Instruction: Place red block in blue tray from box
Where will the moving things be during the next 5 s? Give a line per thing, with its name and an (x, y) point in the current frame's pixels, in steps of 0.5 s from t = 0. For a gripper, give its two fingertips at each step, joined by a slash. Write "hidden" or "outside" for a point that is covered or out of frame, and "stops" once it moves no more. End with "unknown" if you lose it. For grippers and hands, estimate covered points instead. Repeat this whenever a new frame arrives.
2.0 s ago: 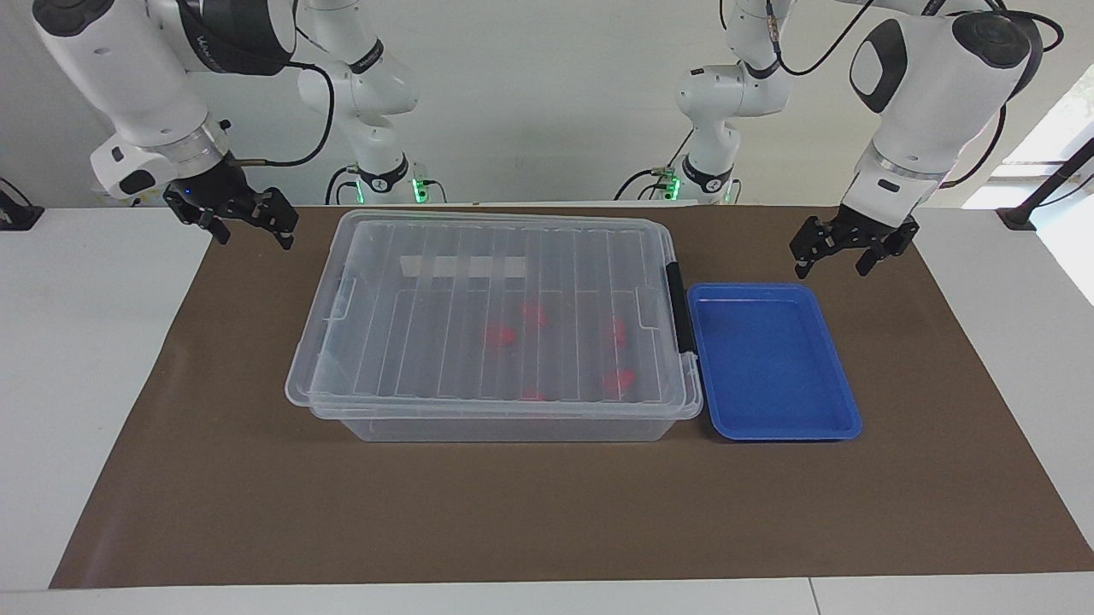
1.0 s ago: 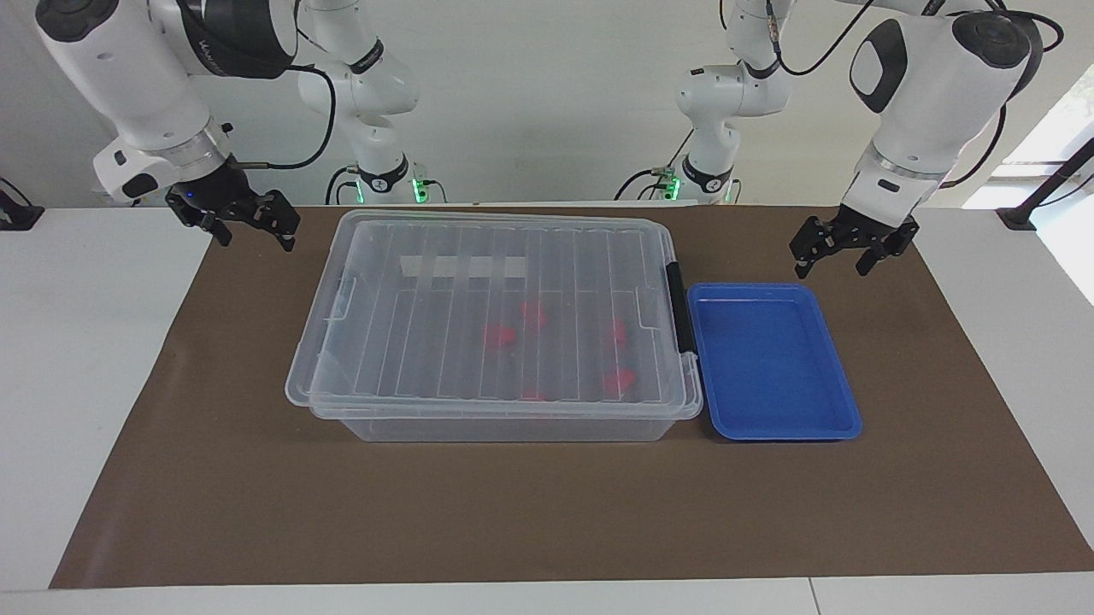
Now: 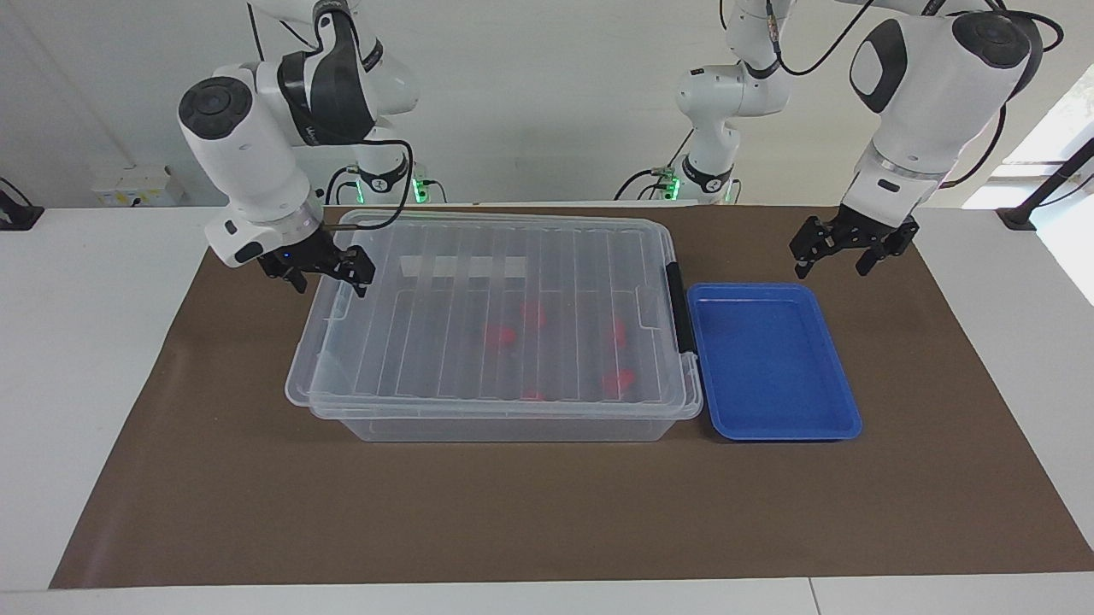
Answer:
clear plastic box lid: (496, 309) (496, 309) (496, 309) (496, 309) (496, 309) (491, 309) (472, 309) (457, 309) (433, 309) (416, 309) (402, 307)
robot's left gripper: (806, 273)/(863, 269) (806, 273)/(863, 269) (806, 273)/(863, 269) (806, 273)/(863, 269) (806, 273)/(863, 269) (806, 273)/(863, 269) (806, 273)/(863, 269) (806, 273)/(863, 269) (803, 273)/(860, 269) (776, 275)/(833, 273) (688, 273)/(743, 271)
robot's right gripper: (305, 288)/(360, 292) (302, 295)/(355, 299) (287, 294)/(339, 297) (277, 296)/(330, 299) (273, 298)/(326, 300) (269, 302)/(322, 304) (244, 302)/(299, 303) (231, 301)/(285, 302) (197, 300)/(253, 299) (186, 300)/(242, 298) (172, 298)/(228, 296)

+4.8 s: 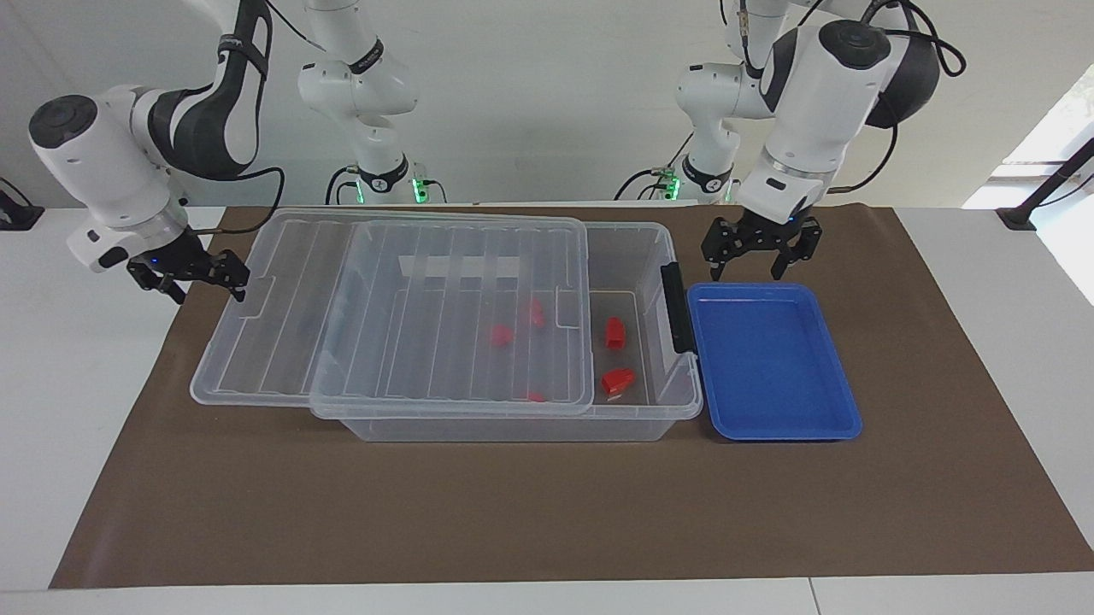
clear plastic box lid: (408, 307) (388, 307) (381, 307) stops
red block: (615, 333) (615, 333) (615, 333) (615, 333) (615, 333) (615, 333) (613, 332) (614, 325) (626, 303) (681, 296) (769, 313)
robot's left gripper: (715, 276)/(771, 274) (648, 277)/(701, 274) (618, 284)/(666, 279) (596, 302)/(642, 297) (593, 316)/(635, 311) (589, 329)/(629, 325) (596, 332)/(621, 330) (604, 323)/(621, 321) (617, 293)/(635, 291) (660, 283)/(679, 280) (767, 306)/(787, 304)
robot's right gripper: (181, 299)/(237, 297) (162, 298)/(219, 296) (157, 297)/(214, 294) (155, 297)/(212, 294) (152, 296)/(209, 293) (149, 292)/(207, 288) (156, 279)/(219, 274) (172, 266)/(237, 261) (171, 266)/(236, 261) (175, 265)/(239, 259) (184, 259)/(250, 255)

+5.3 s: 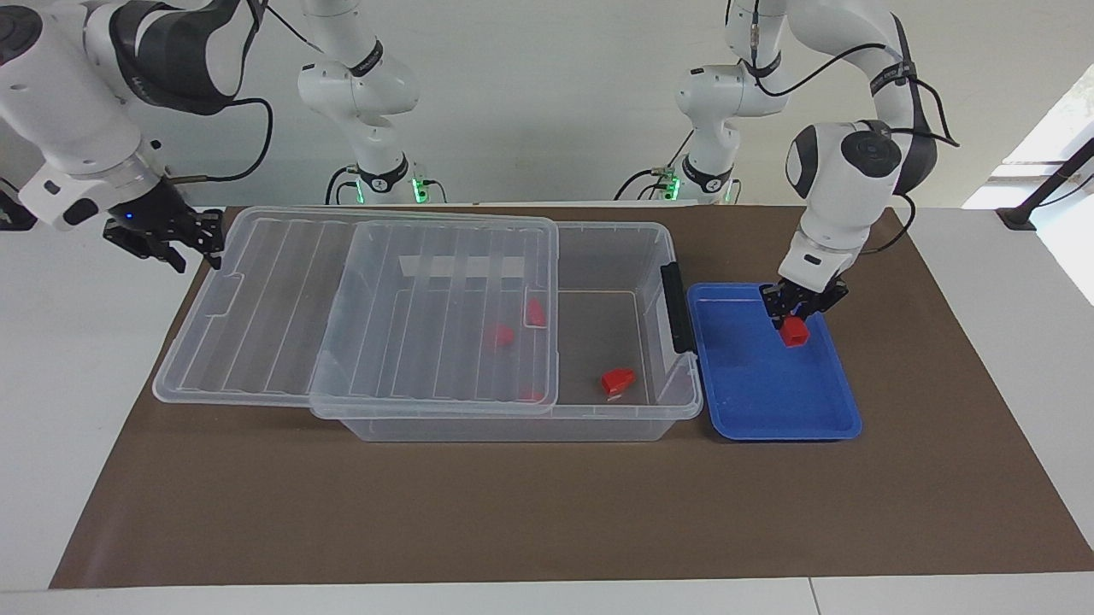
clear plastic box lid: (373, 306) (373, 306) (373, 306) (396, 308) (431, 311) (462, 311) (474, 311) (483, 311) (488, 311) stops
red block: (793, 330) (781, 352) (773, 357) stops
robot's left gripper: (781, 326)/(799, 324) (770, 349)/(786, 347) (754, 351)/(794, 347) (779, 333)/(829, 327) (812, 279)/(867, 271) (811, 252)/(866, 244) (828, 245)/(883, 236) stops
robot's right gripper: (178, 267)/(213, 263) (157, 286)/(158, 286) (172, 302)/(173, 302) (210, 310)/(210, 310) (248, 316)/(249, 316) (278, 316)/(278, 316) (290, 314)/(290, 314) (297, 314)/(298, 314) (304, 313)/(304, 313) stops

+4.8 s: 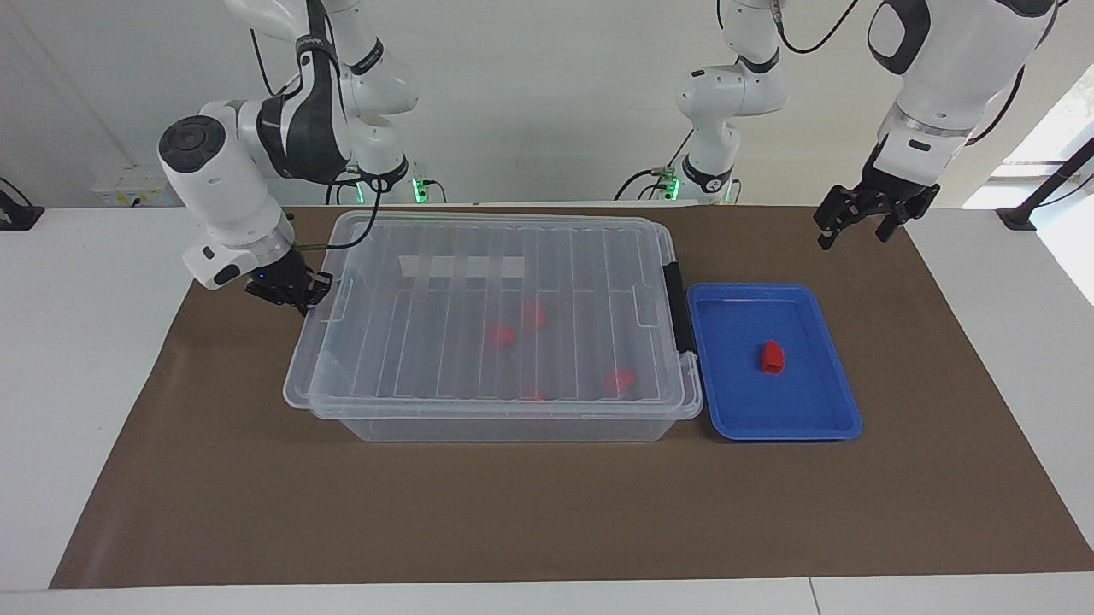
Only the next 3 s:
robot's right gripper: (308, 313)/(309, 313) (287, 293)/(298, 294) (219, 242)/(280, 244) (194, 245)/(257, 247) (206, 247)/(270, 248) (218, 246)/(281, 245) (219, 244)/(283, 243)

